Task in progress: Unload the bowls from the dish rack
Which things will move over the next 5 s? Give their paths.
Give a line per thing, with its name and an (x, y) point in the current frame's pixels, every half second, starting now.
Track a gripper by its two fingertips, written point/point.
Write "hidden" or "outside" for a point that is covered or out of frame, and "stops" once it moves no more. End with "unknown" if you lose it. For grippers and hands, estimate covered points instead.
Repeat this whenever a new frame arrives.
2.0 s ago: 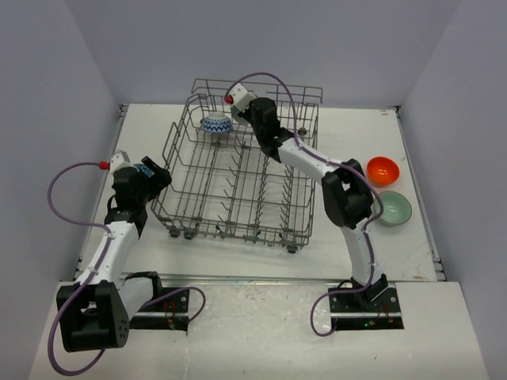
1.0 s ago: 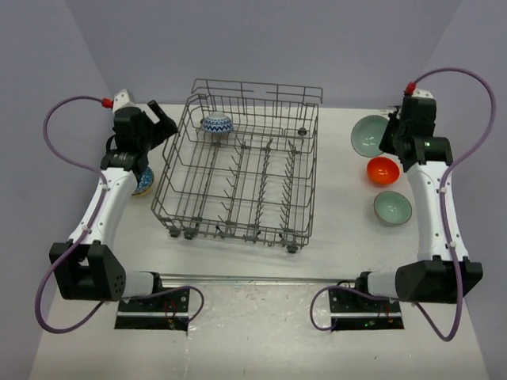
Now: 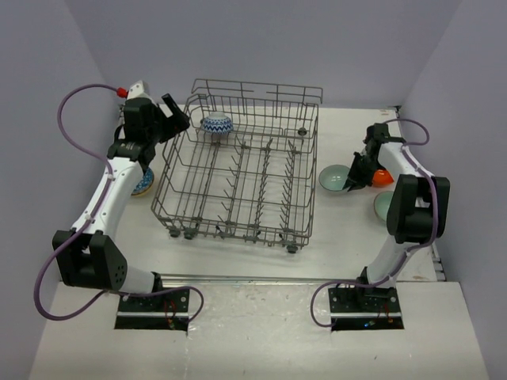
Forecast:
robot's left gripper: (164, 130)/(187, 117) (166, 131)/(189, 119) (162, 131)/(187, 119) (140, 135)/(166, 123) (155, 163)/(155, 163) (158, 169)/(158, 169) (149, 177)/(149, 177) (156, 187)/(156, 187) (165, 194)/(165, 194) (163, 191)/(167, 190) (159, 182)/(172, 175)
robot's right gripper: (345, 189)/(347, 189) (348, 192)/(350, 193) (346, 191)/(357, 197) (354, 156)/(375, 166) (299, 110)/(316, 107) (259, 116)/(268, 111) (241, 117)/(252, 110) (222, 126)/(238, 110) (211, 141)/(225, 123) (199, 158)/(210, 138) (210, 153)/(217, 131)

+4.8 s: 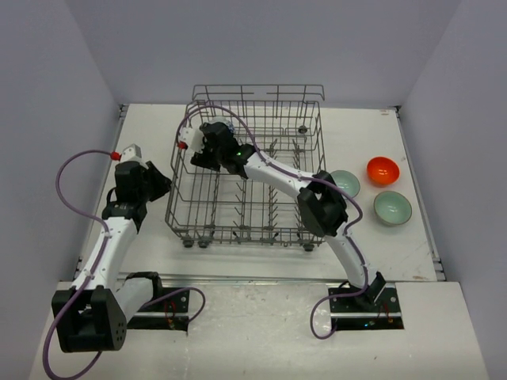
robot's left gripper: (163, 183)/(169, 180) (157, 181)/(173, 173) (153, 182)/(173, 171) (151, 181)/(174, 168) (151, 181)/(173, 168) (146, 178)/(169, 164) (135, 166)/(160, 153) (135, 168)/(160, 154) stops
robot's right gripper: (210, 158)/(217, 136) (210, 151)/(215, 130) (212, 151)/(216, 129) (209, 146)/(215, 123) (205, 142)/(211, 119) (202, 147)/(208, 124) (210, 146)/(217, 124) (214, 143)/(220, 121) (216, 134)/(223, 112) (219, 127)/(227, 106) (225, 124)/(231, 108)

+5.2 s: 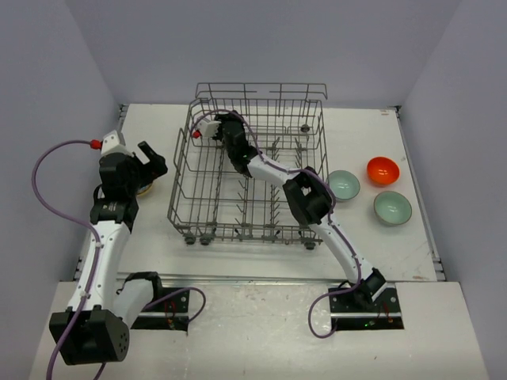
blue zigzag bowl with red interior: (225, 123) (225, 120) (225, 115) (223, 110) (238, 104) (294, 95) (375, 129) (366, 133) (351, 124) (351, 137) (347, 141)
robot's left gripper: (138, 171)/(162, 158) (139, 176)/(163, 163) (143, 181)/(166, 168) (141, 179)/(164, 165) (130, 174)/(155, 160) (121, 147)/(146, 131) (139, 146)/(163, 131) (141, 143)/(165, 128) (144, 138)/(167, 124) stops
robot's right gripper: (231, 119)/(233, 111) (234, 112)/(235, 109) (233, 107)/(234, 105) (231, 99)/(232, 97) (249, 103)/(251, 101) (345, 83)/(349, 83) (381, 146)/(383, 148) (368, 140)/(370, 142) (356, 134)/(357, 136) (357, 147)/(359, 149) (353, 151)/(356, 153)

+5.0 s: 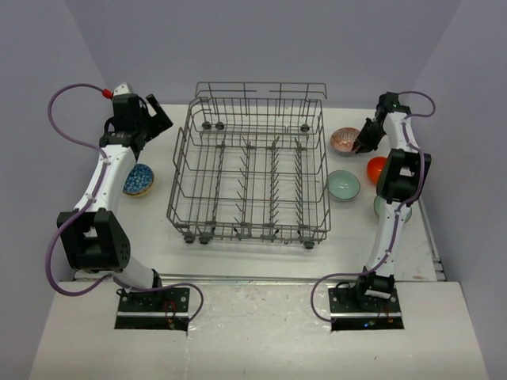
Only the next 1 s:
robot's right gripper: (353, 151)/(356, 153) (350, 150)/(359, 156) (359, 120)/(377, 131)

